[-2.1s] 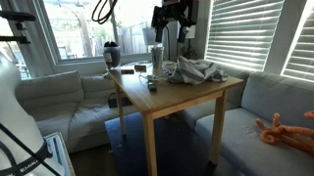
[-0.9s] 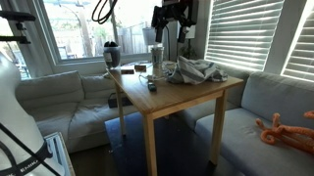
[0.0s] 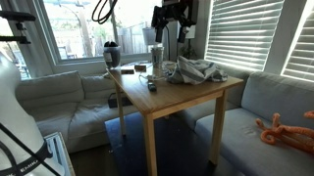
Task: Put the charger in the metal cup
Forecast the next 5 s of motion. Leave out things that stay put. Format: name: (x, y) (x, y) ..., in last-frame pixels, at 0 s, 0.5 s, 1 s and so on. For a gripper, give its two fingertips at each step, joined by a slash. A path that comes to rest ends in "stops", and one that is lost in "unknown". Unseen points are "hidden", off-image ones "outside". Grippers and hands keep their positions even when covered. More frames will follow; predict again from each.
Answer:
gripper: (181, 42)/(160, 43) (181, 42)/(160, 43) (163, 44)/(150, 44) (148, 49)/(146, 50) (146, 52)/(145, 52) (154, 62)/(153, 59) (152, 69)/(152, 65) (149, 74)/(151, 70) (150, 76)/(153, 72) (150, 78)/(152, 75) (150, 79)/(151, 77)

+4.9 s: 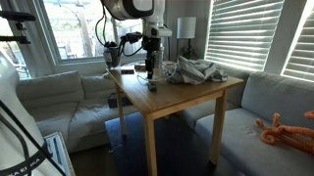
white charger with cable: (152, 78) (152, 75) (156, 59) (158, 48) (160, 39) (158, 28) (158, 27) (158, 29) (156, 32) (153, 34) (154, 35)
gripper: (150, 79)/(151, 77) (150, 77)/(151, 76) (153, 50)/(152, 49) (155, 42)/(153, 42) (161, 21)/(158, 21) (159, 7)/(156, 8) (157, 7)/(153, 7) (157, 9)/(154, 9) (156, 16)/(153, 16) (156, 20)/(153, 21) (160, 23)/(157, 24)

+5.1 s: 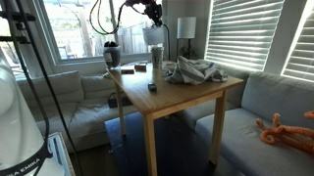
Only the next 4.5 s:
white charger with cable: (155, 36) (158, 43) (158, 48) (156, 49) (157, 50) (157, 52) stops
gripper: (161, 25)/(158, 25) (166, 37)/(163, 37) (162, 45)/(159, 44) (158, 45)/(155, 45) (159, 47)/(156, 47) (160, 48)/(156, 48) (161, 37)/(152, 36) (155, 25)/(145, 26) (138, 12)/(129, 17) (131, 7)/(121, 14)

